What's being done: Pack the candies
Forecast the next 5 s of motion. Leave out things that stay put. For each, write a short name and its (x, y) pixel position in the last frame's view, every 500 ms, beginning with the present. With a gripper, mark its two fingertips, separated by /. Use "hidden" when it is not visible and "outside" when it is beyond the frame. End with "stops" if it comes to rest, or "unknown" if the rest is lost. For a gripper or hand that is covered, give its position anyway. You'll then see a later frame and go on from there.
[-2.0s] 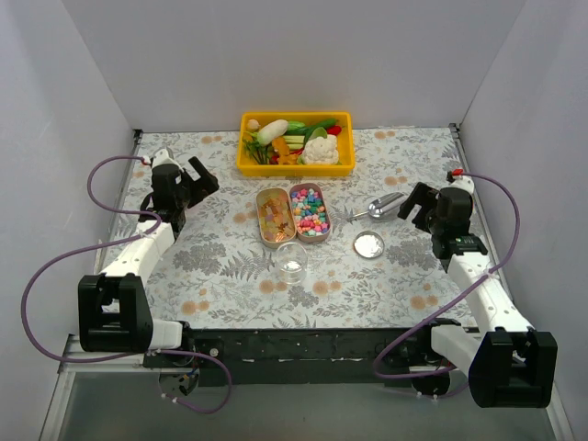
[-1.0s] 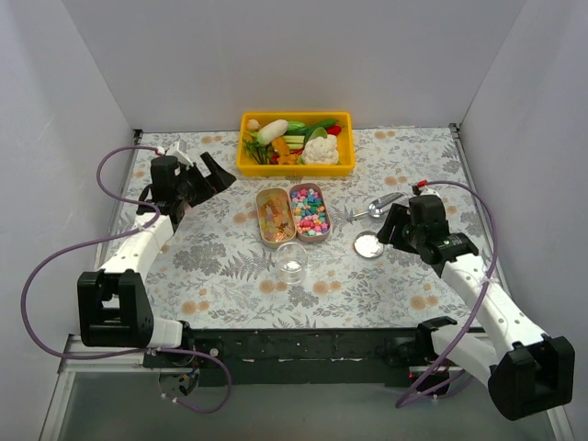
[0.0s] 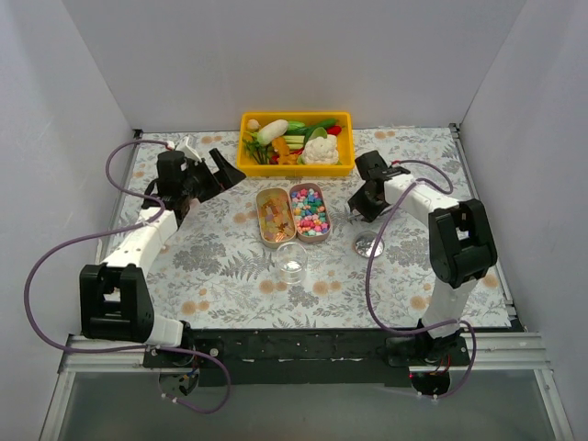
metal scoop: (381, 207) (381, 207) (381, 207) (375, 204) (358, 199) (317, 209) (312, 215) (310, 214) (308, 211) (316, 214) (320, 221)
robot's left gripper: (223, 187)/(245, 175) (226, 189)/(248, 177) (228, 189)/(251, 178) (229, 190)/(252, 179) (262, 186)/(288, 184) (281, 170)/(307, 171) (283, 190)/(307, 193) (280, 192)/(305, 194) (277, 185)/(304, 186) (274, 158)/(302, 158) (268, 170)/(297, 171)
robot's right gripper: (355, 210)/(364, 218) (356, 212)/(364, 220) (361, 213)/(367, 220) (366, 214)/(366, 214) (358, 209)/(358, 209) (323, 233)/(323, 233) (319, 235)/(319, 235) (320, 234)/(320, 234) (317, 227)/(317, 227) (327, 229)/(327, 229) (331, 229)/(331, 229)

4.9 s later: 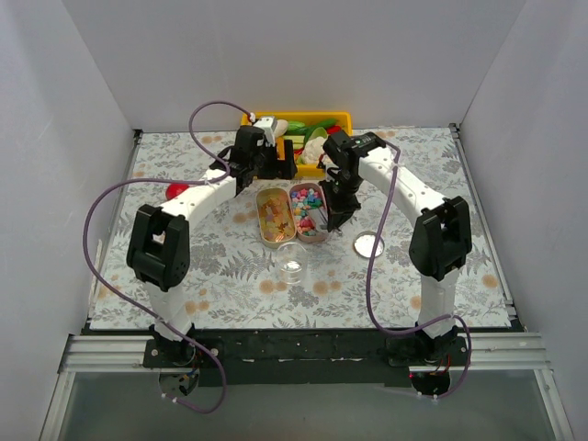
metal scoop: (320, 220) (321, 222) (323, 230) (323, 226) (327, 236) (331, 248) (333, 256) (329, 245) (330, 238) (332, 235) (334, 232)
oval tin of multicoloured candies: (310, 212) (310, 212) (310, 212) (310, 213) (315, 219) (321, 229) (325, 240) (327, 239) (328, 238) (331, 237) (334, 236)
robot's left gripper: (268, 169)/(296, 170) (269, 183)/(297, 185) (283, 178)/(306, 183) (293, 184)/(308, 185) (304, 191)/(311, 191) (313, 208)/(320, 210) (316, 210)/(323, 212) (316, 210)/(323, 212) (317, 210)/(323, 212) (317, 210)/(323, 211) (317, 203)/(324, 205)
robot's right gripper: (331, 230)/(331, 230) (332, 232)/(332, 232) (335, 238)/(335, 238) (337, 237)/(337, 237) (335, 240)/(335, 240) (345, 258)/(345, 258) (346, 267)/(346, 267) (339, 257)/(339, 257) (338, 250)/(338, 250) (338, 253)/(338, 253) (344, 250)/(344, 250)

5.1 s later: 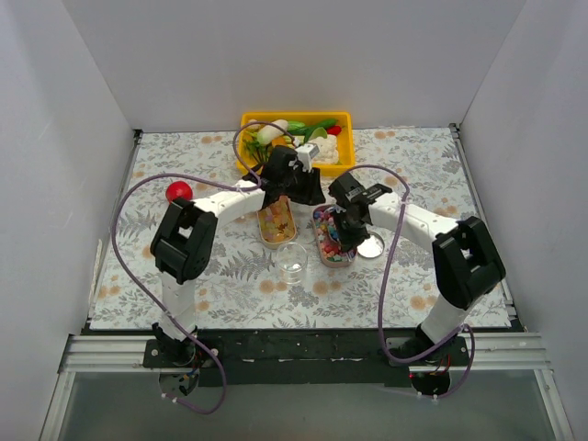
metal scoop: (334, 232) (325, 231) (311, 252) (306, 268) (301, 272) (303, 273) (301, 273) (298, 271) (295, 268) (298, 252) (330, 230)
robot's left gripper: (317, 198)/(325, 200) (297, 188)/(311, 189) (260, 183)/(282, 182) (254, 211)/(276, 209) (253, 213)/(275, 211) (253, 213)/(275, 211) (254, 212)/(275, 210) (252, 212)/(274, 210) (252, 212)/(273, 210) (251, 212)/(274, 210) (259, 196)/(283, 194)
robot's right gripper: (345, 249)/(345, 249) (347, 244)/(347, 244) (326, 266)/(326, 266) (320, 286)/(320, 286) (316, 288)/(316, 288) (316, 289)/(316, 289) (310, 290)/(310, 290) (307, 282)/(307, 282) (304, 281)/(304, 281) (299, 260)/(299, 260) (348, 247)/(348, 247)

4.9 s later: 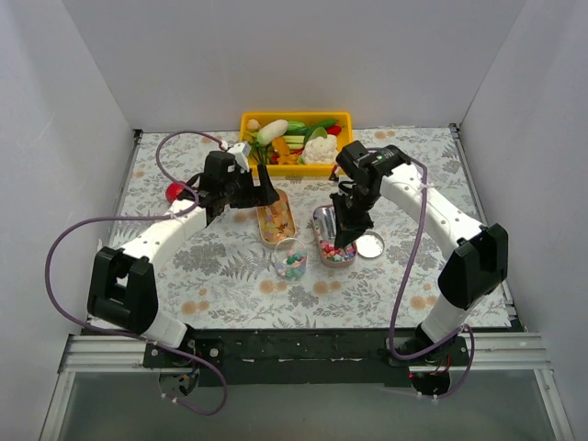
metal scoop: (328, 228) (337, 237) (340, 246) (337, 250) (337, 244) (340, 233) (344, 225) (345, 222) (344, 219) (342, 218) (331, 217)
oval tin of multicoloured candies: (334, 236) (334, 236) (334, 236) (334, 236) (334, 235) (338, 232) (344, 227) (346, 226) stops
round metal lid: (369, 244) (369, 244) (369, 244) (369, 244) (370, 244) (375, 243) (378, 241) (379, 241) stops
robot's left gripper: (256, 199)/(279, 197) (292, 183)/(316, 185) (309, 191)/(333, 197) (312, 188)/(334, 195) (311, 190)/(332, 197) (311, 192)/(330, 198) (316, 194)/(335, 201) (320, 201)/(335, 207) (320, 203)/(335, 208) (313, 201)/(330, 207) (281, 179)/(303, 182)
robot's right gripper: (337, 248)/(337, 248) (356, 250)/(356, 250) (353, 270)/(353, 270) (349, 264)/(349, 264) (342, 258)/(342, 258) (348, 247)/(348, 247) (351, 238)/(351, 238) (351, 239)/(351, 239) (349, 244)/(349, 244) (351, 242)/(351, 242) (352, 229)/(352, 229)

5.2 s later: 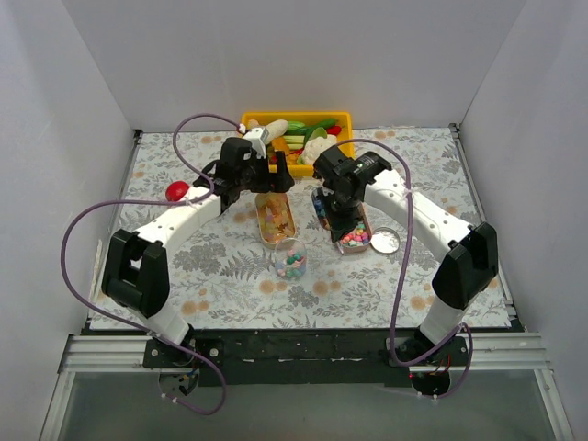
metal scoop: (325, 216) (310, 238) (303, 247) (301, 252) (300, 262) (300, 271) (294, 267) (287, 252) (295, 229) (315, 208) (328, 192)
robot's left gripper: (266, 181)/(294, 182) (265, 186)/(292, 188) (273, 221)/(295, 224) (270, 232)/(291, 234) (268, 240)/(289, 241) (265, 230)/(288, 231) (246, 212)/(276, 211) (240, 211)/(270, 210) (239, 211)/(269, 209) (266, 212)/(291, 211) (255, 199)/(274, 197)
robot's right gripper: (337, 239)/(337, 239) (321, 266)/(321, 266) (316, 270)/(316, 270) (314, 270)/(314, 270) (310, 284)/(310, 284) (310, 287)/(310, 287) (303, 278)/(303, 278) (299, 269)/(299, 269) (300, 243)/(300, 243) (339, 221)/(339, 221) (337, 214)/(337, 214)

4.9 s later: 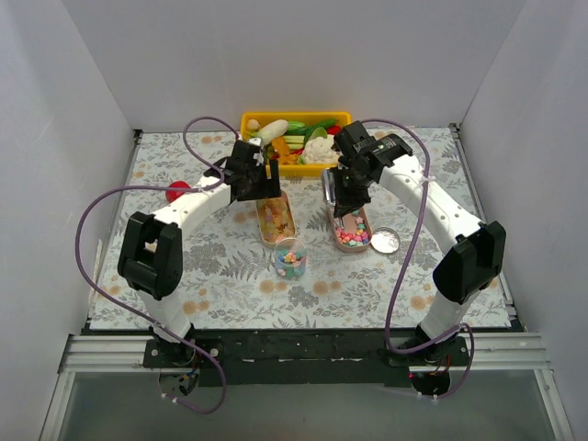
metal scoop: (330, 192) (327, 199) (328, 213) (328, 227) (328, 241) (322, 246) (320, 247) (322, 242) (323, 236) (331, 234) (334, 232)
oval tin of multicoloured candies: (349, 223) (350, 223) (352, 222) (354, 222) (356, 221) (356, 221) (356, 221) (356, 221) (359, 220) (368, 216) (371, 215)
oval tin of orange gummies: (276, 218) (282, 219) (297, 222) (312, 225) (320, 227) (320, 227) (320, 227) (320, 227) (324, 227) (334, 224) (336, 221)
round metal lid: (385, 241) (385, 241) (386, 241) (387, 241) (388, 241) (388, 241) (388, 241) (388, 241) (391, 240) (402, 240) (404, 240)
robot's left gripper: (257, 196)/(280, 193) (258, 219)/(267, 218) (272, 217)/(274, 217) (301, 221)/(302, 221) (292, 212)/(310, 208) (299, 191)/(311, 189) (297, 193)/(313, 194) (300, 192)/(317, 194) (302, 192)/(318, 195) (302, 193)/(318, 195) (308, 188)/(324, 190)
robot's right gripper: (338, 214)/(338, 214) (333, 218)/(333, 218) (331, 222)/(331, 222) (335, 240)/(335, 240) (338, 261)/(338, 261) (326, 259)/(326, 259) (329, 254)/(329, 254) (329, 257)/(329, 257) (326, 243)/(326, 243) (335, 241)/(335, 241) (339, 243)/(339, 243)

